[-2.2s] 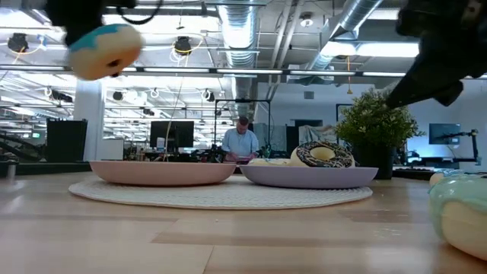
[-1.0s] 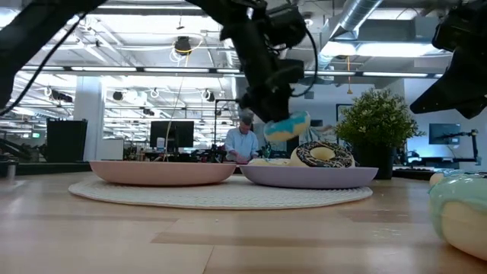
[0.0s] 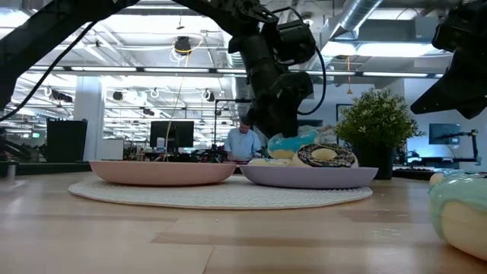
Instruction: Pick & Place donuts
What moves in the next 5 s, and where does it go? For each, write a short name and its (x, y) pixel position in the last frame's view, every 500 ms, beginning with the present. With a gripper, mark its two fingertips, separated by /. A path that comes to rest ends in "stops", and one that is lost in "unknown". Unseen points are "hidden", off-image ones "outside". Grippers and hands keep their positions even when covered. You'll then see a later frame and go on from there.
robot's left gripper: (285, 151)/(295, 147) (282, 151)/(293, 148) (261, 122)/(268, 120) (200, 61)/(200, 64) (139, 95)/(137, 91) (151, 85)/(145, 79) (147, 94)/(141, 86) (143, 104)/(137, 96) (143, 104)/(137, 96) (143, 103)/(138, 96) (142, 86)/(137, 79)
robot's right gripper: (412, 111)/(412, 111) (413, 112)/(413, 112) (415, 113)/(415, 113) (414, 112)/(414, 112) (406, 104)/(406, 104) (395, 105)/(398, 119) outside outside outside (456, 129)/(467, 136) (252, 43)/(259, 58)

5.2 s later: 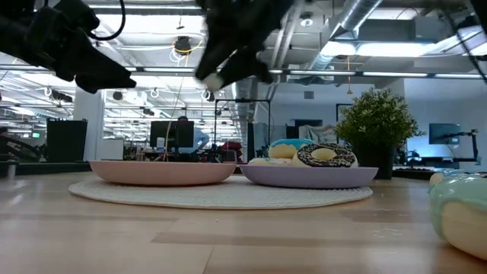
robot's left gripper: (137, 82)/(131, 73) (132, 87)/(126, 78) (132, 87)/(126, 78) (130, 86)/(122, 74) (139, 77)/(129, 63) (49, 81)/(35, 65) outside outside outside outside outside
robot's right gripper: (203, 78)/(213, 88) (167, 156)/(183, 162) (172, 157)/(195, 166) (248, 73)/(255, 87) (377, 92)/(378, 109) (391, 101)/(386, 122) (395, 106)/(388, 125) (391, 105)/(385, 125) (394, 104)/(388, 126) stops

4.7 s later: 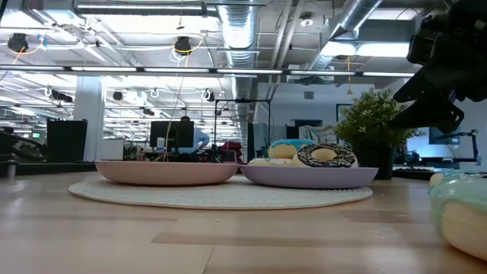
robot's left gripper: outside outside outside (117, 146)/(129, 141) (122, 176)/(133, 173) (126, 174)/(138, 171) (138, 138)/(144, 139) (134, 72)/(135, 70) (149, 59)/(146, 50) (157, 61)/(153, 52) (154, 65)/(150, 56)
robot's right gripper: (395, 103)/(389, 127) (395, 103)/(390, 127) (395, 103)/(390, 127) (395, 103)/(389, 127) (395, 104)/(390, 128) (396, 104)/(390, 128) (394, 103)/(389, 127) (389, 100)/(385, 125) (420, 101)/(422, 115) outside outside/(481, 192)

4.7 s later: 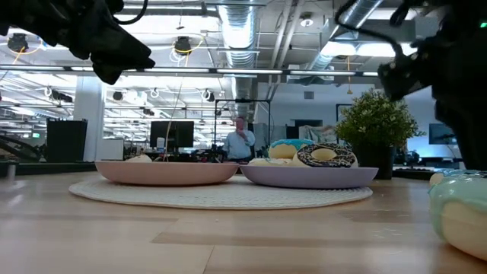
golden donut with blue drizzle: (467, 185) (465, 180) (446, 142) (355, 113) (351, 127) (346, 141) (345, 147) stops
robot's left gripper: (155, 62)/(152, 52) (154, 65)/(150, 56) (154, 65)/(151, 56) (154, 65)/(151, 56) (155, 65)/(151, 56) (155, 65)/(151, 56) (155, 65)/(151, 56) (155, 65)/(151, 56) (155, 65)/(151, 56) (158, 68)/(157, 62) (153, 94)/(152, 94)
robot's right gripper: outside/(479, 176) outside/(479, 191) (451, 150)/(445, 152) (354, 116)/(355, 120) (346, 147)/(348, 150) (343, 152)/(345, 156) (342, 150)/(347, 156) (347, 139)/(351, 146) (371, 117)/(373, 127) (410, 88)/(409, 104) (438, 113)/(436, 126)

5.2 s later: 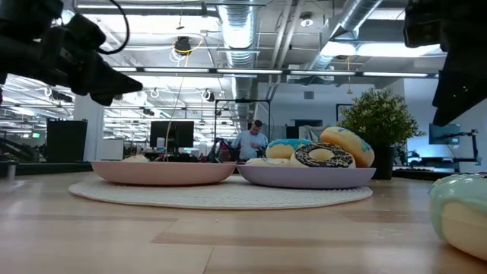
mint green frosted donut: (472, 215) (472, 215) (472, 215) (472, 215) (472, 215) (475, 212) (429, 191) (348, 159) (283, 132) (278, 136) (273, 142)
robot's left gripper: (143, 85)/(143, 85) (125, 67)/(125, 67) stops
robot's right gripper: (438, 110)/(437, 125) (428, 69)/(429, 96) (460, 69)/(450, 95) (480, 101)/(463, 128) outside outside (400, 119)/(400, 119) (292, 103)/(292, 103) (291, 119)/(293, 118) (288, 120)/(296, 117) (286, 121)/(298, 116)

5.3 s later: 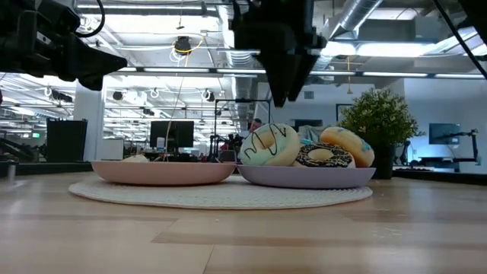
robot's right gripper: (285, 107)/(296, 102) (334, 75)/(334, 75) (350, 96)/(350, 96) (370, 101)/(370, 101) (382, 79)/(382, 79) (391, 54)/(391, 54) (393, 64)/(393, 64) (393, 65)/(393, 65) (398, 75)/(398, 75) stops

